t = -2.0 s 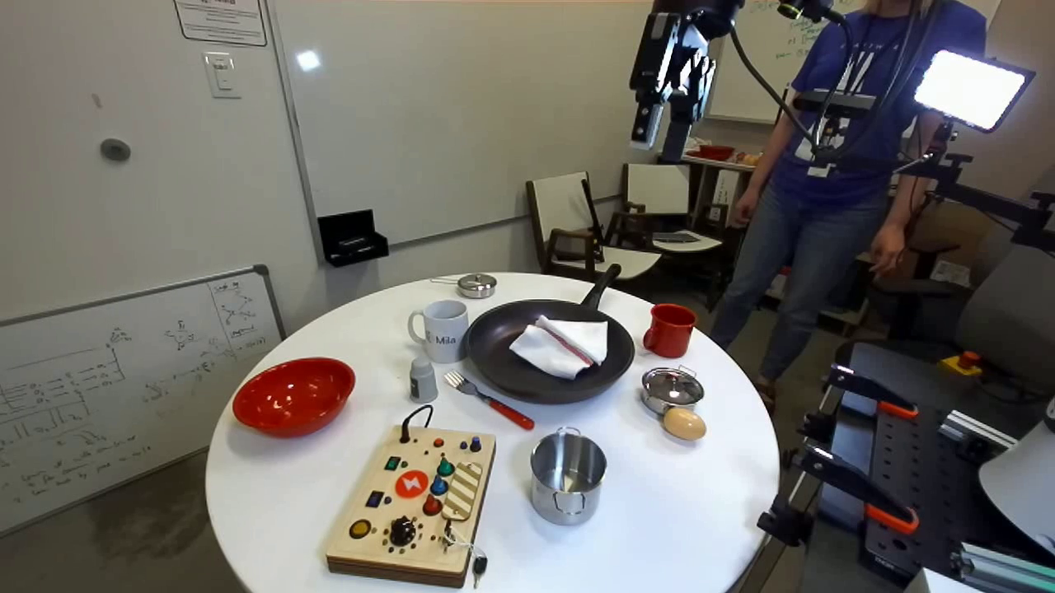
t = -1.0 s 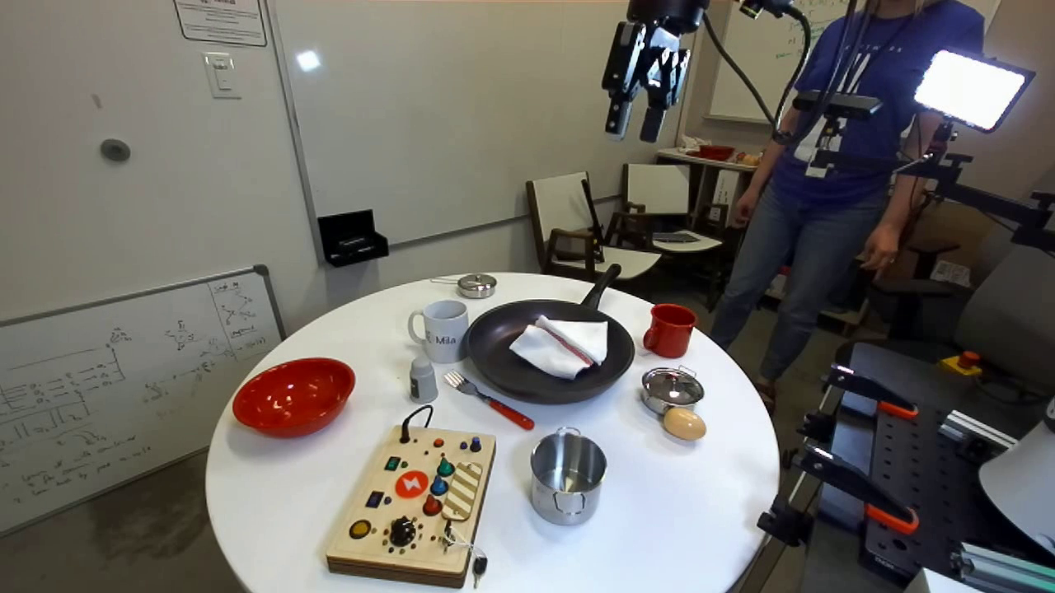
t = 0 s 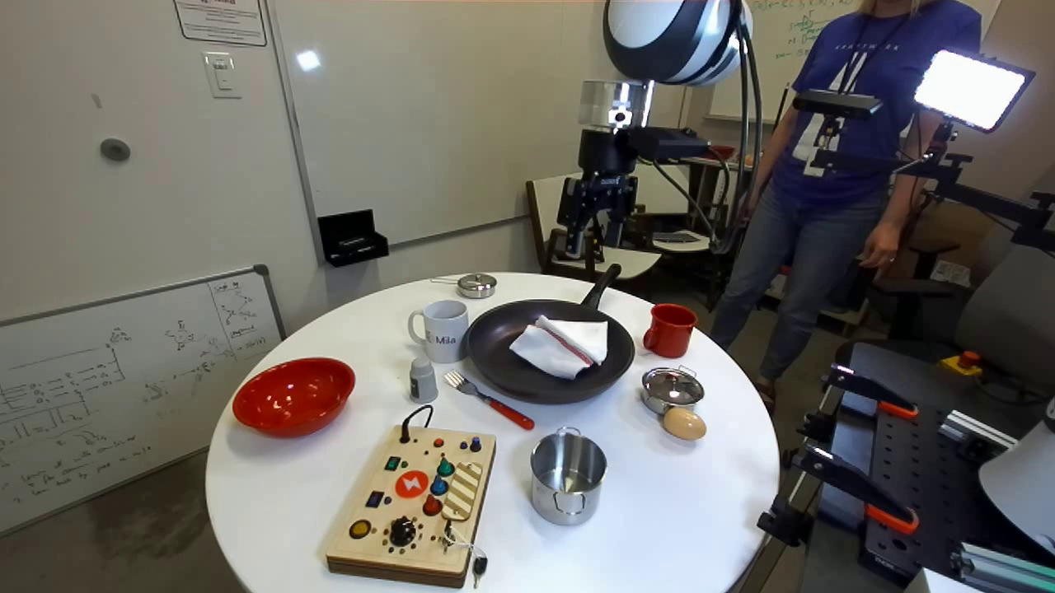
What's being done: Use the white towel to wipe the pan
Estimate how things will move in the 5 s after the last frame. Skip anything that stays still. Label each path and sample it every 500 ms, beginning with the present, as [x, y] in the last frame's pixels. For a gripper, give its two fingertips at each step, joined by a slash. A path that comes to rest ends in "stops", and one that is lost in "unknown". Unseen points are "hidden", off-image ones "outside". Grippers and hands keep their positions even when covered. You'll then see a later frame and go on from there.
gripper: [608, 245]/[573, 255] [600, 274]/[565, 286] [595, 283]/[561, 295] [582, 297]/[549, 310] [579, 310]/[546, 325] [578, 320]/[547, 334] [576, 330]/[547, 344] [567, 338]/[548, 349] [560, 345]/[557, 347] [560, 351]/[558, 352] [559, 355]/[557, 356]

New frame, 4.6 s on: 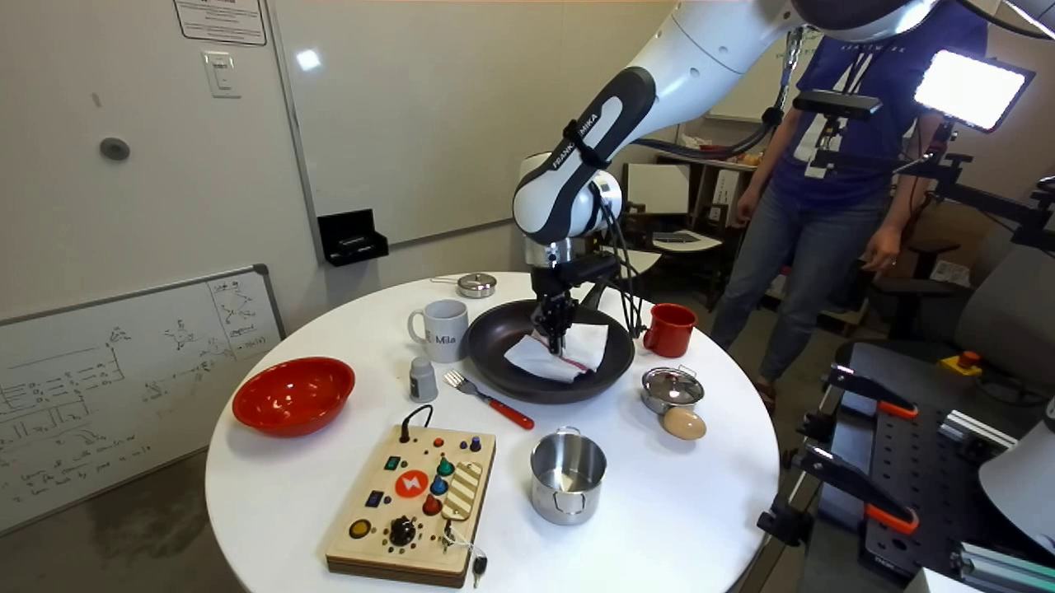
white towel with red stripe: [557, 351] [554, 351] [541, 348] [535, 354] [541, 357] [556, 357] [570, 355] [575, 348] [559, 343] [547, 344] [538, 350]
gripper: [560, 353]/[558, 354] [558, 354]/[556, 355] [541, 341]/[540, 342] [532, 352]/[530, 354] [546, 358]/[544, 359] [559, 358]/[559, 359] [577, 359]/[576, 361] [590, 353]/[589, 354] [566, 345]/[565, 346] [550, 345]/[549, 345] [532, 346]/[531, 347]

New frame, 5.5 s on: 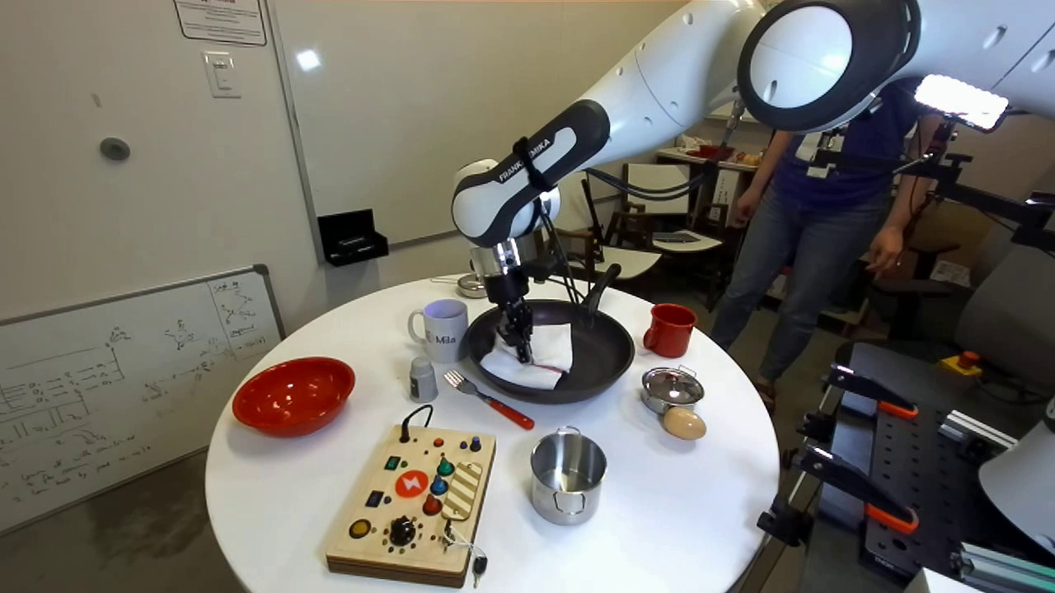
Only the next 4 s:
white towel with red stripe: [529, 356] [536, 357] [561, 357] [574, 357] [576, 348] [570, 348] stops
gripper: [530, 361]/[529, 362] [537, 362]/[537, 363] [568, 364]/[567, 365] [584, 364]/[583, 365] [586, 352]/[585, 353] [576, 349]/[575, 350] [572, 338]/[571, 339] [575, 334]/[568, 341] [577, 324]/[563, 338]

